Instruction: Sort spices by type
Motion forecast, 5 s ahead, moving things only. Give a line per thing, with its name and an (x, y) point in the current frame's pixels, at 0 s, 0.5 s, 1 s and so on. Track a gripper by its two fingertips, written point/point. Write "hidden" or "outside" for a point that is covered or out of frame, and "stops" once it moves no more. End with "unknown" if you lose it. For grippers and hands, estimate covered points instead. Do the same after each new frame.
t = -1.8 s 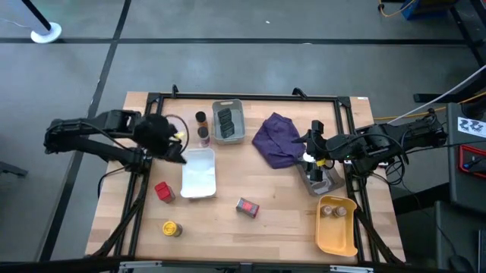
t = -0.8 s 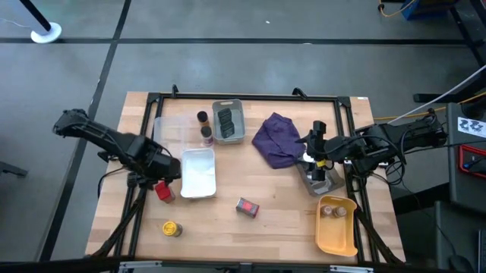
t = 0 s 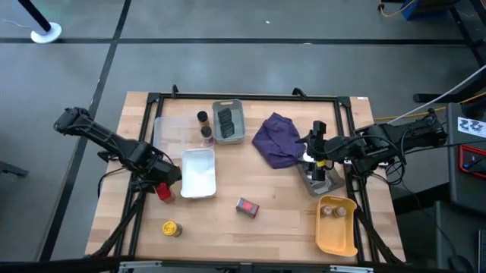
red-lidded spice tin: (165, 193) (166, 193) (165, 193) (165, 193) (165, 194) (166, 194) (167, 195) (167, 193) (169, 188) (174, 177) (176, 161)
robot's left gripper: (157, 192)/(168, 189) (159, 190)/(170, 188) (154, 190)/(168, 188) (155, 192)/(170, 188) (156, 192)/(170, 188) (158, 192)/(169, 189) (160, 192)/(170, 190) (160, 190)/(171, 188) (163, 187)/(173, 183) (165, 179)/(174, 174) (169, 164)/(176, 157)

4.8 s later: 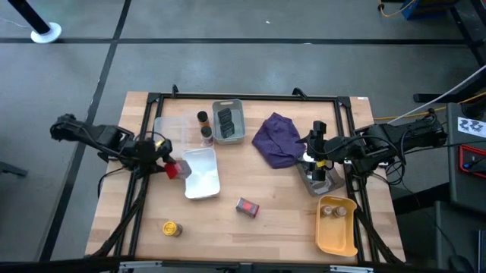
red-lidded spice tin: (177, 170) (175, 148) (169, 128) (159, 117) (166, 124) (170, 126) (169, 125) (169, 126) (172, 128) stops
robot's left gripper: (168, 169)/(176, 163) (168, 151)/(173, 145) (161, 128)/(164, 122) (146, 117)/(152, 111) (155, 123)/(164, 120) (163, 121)/(174, 121) (162, 115)/(172, 117) (162, 123)/(172, 125) (165, 125)/(176, 128) (163, 126)/(174, 129) (165, 119)/(177, 122)
robot's right gripper: (295, 160)/(296, 143) (295, 160)/(296, 143) (295, 160)/(296, 143) (295, 160)/(296, 143) (295, 160)/(296, 143) (295, 160)/(296, 143) (297, 160)/(297, 143) (301, 155)/(303, 138) (310, 151)/(312, 133) stops

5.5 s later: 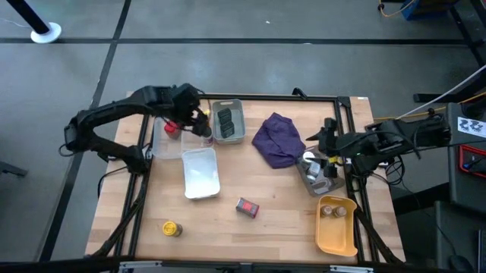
red-lidded spice tin: (248, 208) (248, 208) (248, 208) (248, 208) (248, 208) (248, 208) (247, 207) (262, 193) (276, 181) (281, 179) (285, 178)
robot's left gripper: (194, 125)/(203, 130) (234, 157)/(235, 169) (247, 195)/(244, 207) (248, 197)/(245, 210) (248, 199)/(244, 211) (248, 200)/(244, 212) (247, 201)/(245, 210) (261, 187)/(261, 196) (272, 176)/(272, 185) (277, 175)/(276, 184) (282, 172)/(281, 182)
robot's right gripper: (306, 157)/(307, 140) (296, 163)/(298, 147) (292, 165)/(295, 148) (287, 167)/(289, 151) (283, 169)/(285, 153) (283, 171)/(285, 155) (283, 177)/(286, 162) (283, 183)/(284, 168) (287, 180)/(288, 164) (294, 189)/(294, 173) (307, 187)/(311, 171)

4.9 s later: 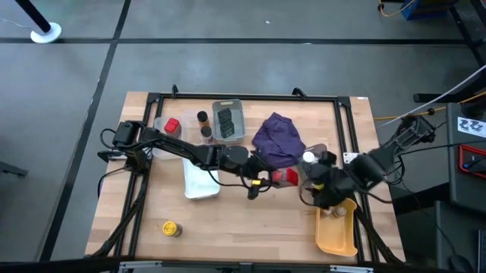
red-lidded spice tin: (285, 178) (287, 175) (289, 172) (291, 169) (290, 175) (290, 180) (291, 179) (292, 180) (293, 187) (282, 186) (277, 186)
robot's left gripper: (280, 173)/(279, 183) (288, 165)/(286, 176) (287, 162)/(286, 175) (286, 164)/(285, 177) (286, 170)/(284, 183) (286, 171)/(284, 184) (287, 171)/(285, 185) (286, 168)/(284, 183) (282, 165)/(282, 179) (279, 175)/(277, 188) (276, 176)/(274, 190)
robot's right gripper: (304, 188)/(308, 172) (306, 179)/(313, 162) (305, 174)/(313, 158) (296, 179)/(304, 161) (288, 185)/(293, 166) (288, 186)/(290, 174) (289, 185)/(291, 174) (295, 189)/(297, 179) (298, 196)/(300, 187) (290, 193)/(292, 185) (282, 194)/(284, 185)

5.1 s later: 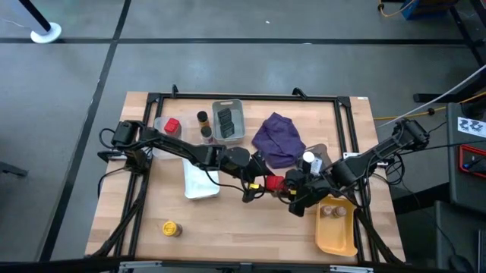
red-lidded spice tin: (276, 186) (274, 185) (262, 162) (216, 141) (182, 135) (172, 139) (172, 142) stops
robot's left gripper: (276, 176)/(274, 190) (276, 179)/(274, 189) (263, 160)/(263, 171) (216, 135)/(220, 145) (175, 134)/(183, 140) (167, 139)/(175, 143) (171, 143)/(179, 146) (170, 146)/(180, 149) (173, 144)/(183, 148) (171, 144)/(181, 148) (169, 146)/(178, 150)
robot's right gripper: (281, 194)/(283, 185) (279, 194)/(281, 184) (282, 195)/(285, 179) (288, 178)/(292, 162) (292, 174)/(296, 158) stops

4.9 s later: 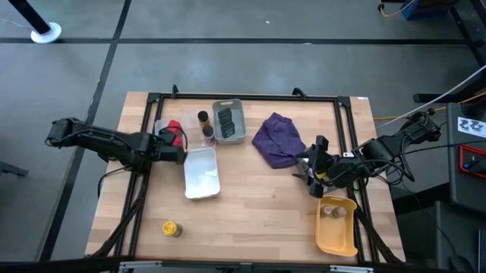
robot's left gripper: (170, 144)/(179, 149) (170, 146)/(180, 151) (171, 146)/(180, 152) (168, 149)/(178, 153) (169, 148)/(179, 152) (169, 148)/(180, 151) (170, 147)/(180, 149) (172, 148)/(181, 151) (191, 169)/(196, 171) (203, 182)/(205, 186) (187, 198)/(193, 205)

